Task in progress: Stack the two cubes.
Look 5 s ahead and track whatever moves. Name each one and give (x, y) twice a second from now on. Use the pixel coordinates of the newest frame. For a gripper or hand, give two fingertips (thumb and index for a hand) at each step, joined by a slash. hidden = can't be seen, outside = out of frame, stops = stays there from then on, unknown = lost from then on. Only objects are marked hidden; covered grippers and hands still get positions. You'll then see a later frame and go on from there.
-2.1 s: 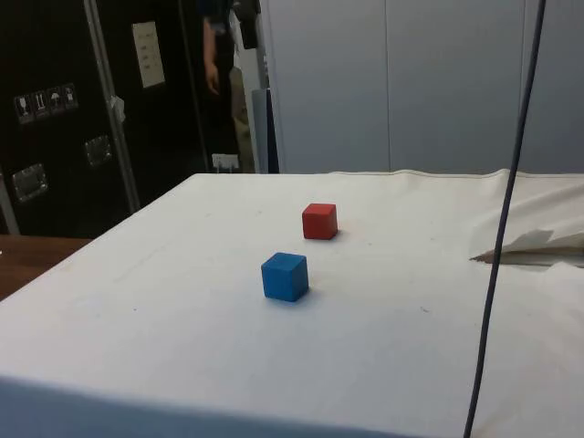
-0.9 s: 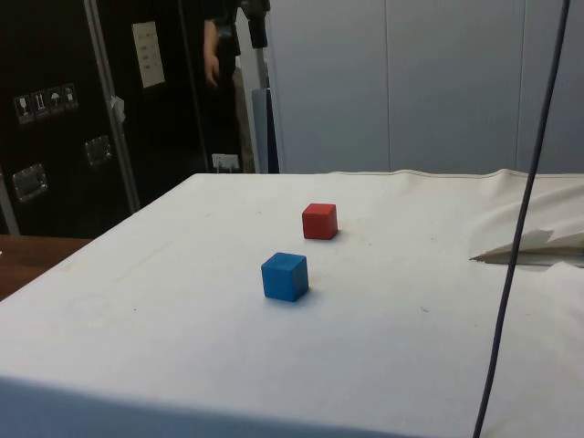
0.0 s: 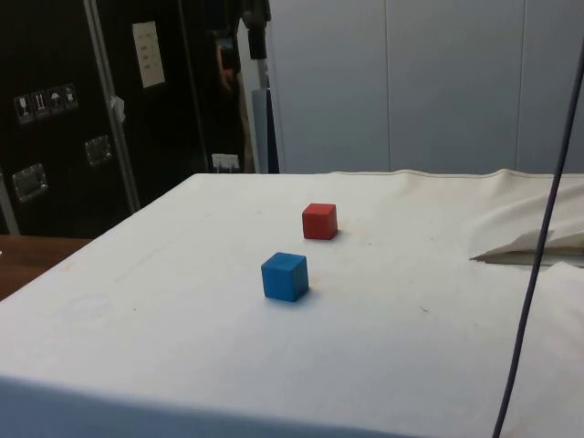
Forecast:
black robot gripper: (226, 68)/(258, 58) (223, 110)/(253, 95) (228, 153)/(262, 132) (235, 184)/(268, 162) (244, 217)/(277, 193) (253, 233)/(287, 212) (256, 250)/(290, 228) (259, 266)/(293, 242) (260, 273)/(294, 248) (262, 279)/(296, 255) (267, 278)/(300, 252)

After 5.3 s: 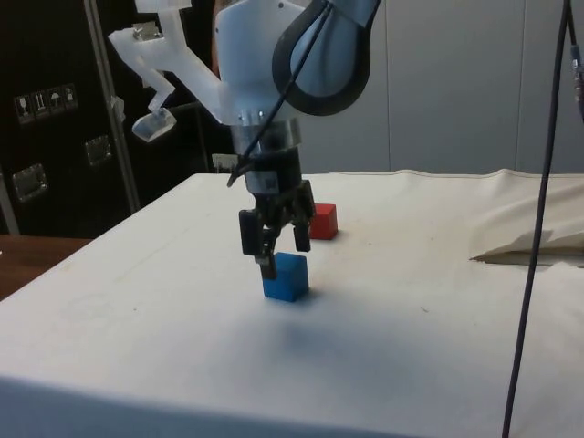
blue cube: (285, 276) (285, 276) (285, 276) (285, 276) (284, 278) (273, 261) (261, 231) (262, 211) (268, 199) (275, 195) (287, 192)
black robot gripper: (269, 277)/(303, 250) (270, 271)/(306, 244) (269, 280)/(303, 253) (269, 290)/(300, 262) (270, 296)/(296, 271) (262, 278)/(283, 258) (250, 247)/(273, 228) (251, 228)/(273, 209) (258, 215)/(278, 197) (265, 210)/(285, 193) (278, 206)/(297, 190)
human hand: outside (224, 71)/(224, 79) (223, 73)/(223, 82) (223, 75)/(222, 85) (223, 76)/(221, 86) outside outside outside (214, 75)/(205, 86) stops

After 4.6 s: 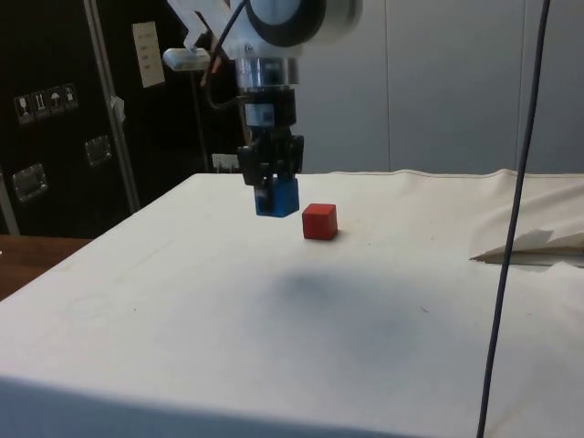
blue cube: (276, 195) (291, 191) (296, 190) (299, 190) (298, 189) (308, 184) (312, 186) (315, 190) (318, 193) stops
black robot gripper: (267, 210)/(287, 193) (282, 204)/(301, 189) (287, 203)/(307, 188) (290, 203)/(310, 188) (289, 203)/(308, 186) (298, 197)/(317, 181) (303, 198)/(321, 183) (306, 202)/(324, 187) (308, 205)/(326, 190) (305, 203)/(330, 182) (300, 197)/(328, 175)
human hand: (214, 73)/(203, 86) (216, 80)/(205, 90) (216, 74)/(214, 81) (231, 89)/(228, 98) (218, 88)/(215, 97) (217, 87)/(215, 97) (220, 88)/(218, 98) (223, 89)/(222, 99) (224, 91)/(221, 100) (223, 91)/(220, 100) (218, 90)/(216, 99)

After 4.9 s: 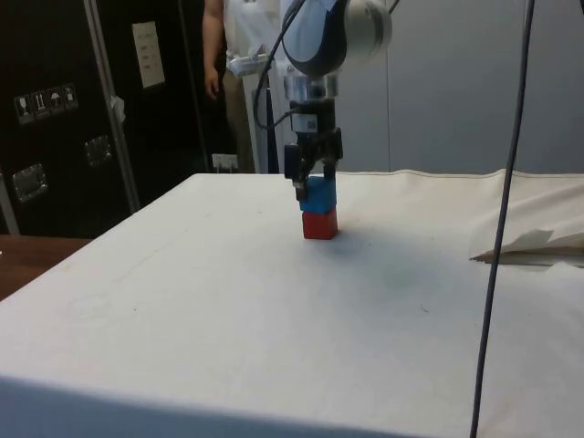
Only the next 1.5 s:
black robot gripper: (302, 200)/(330, 178) (293, 184)/(320, 165) (283, 168)/(310, 152) (277, 158)/(304, 144)

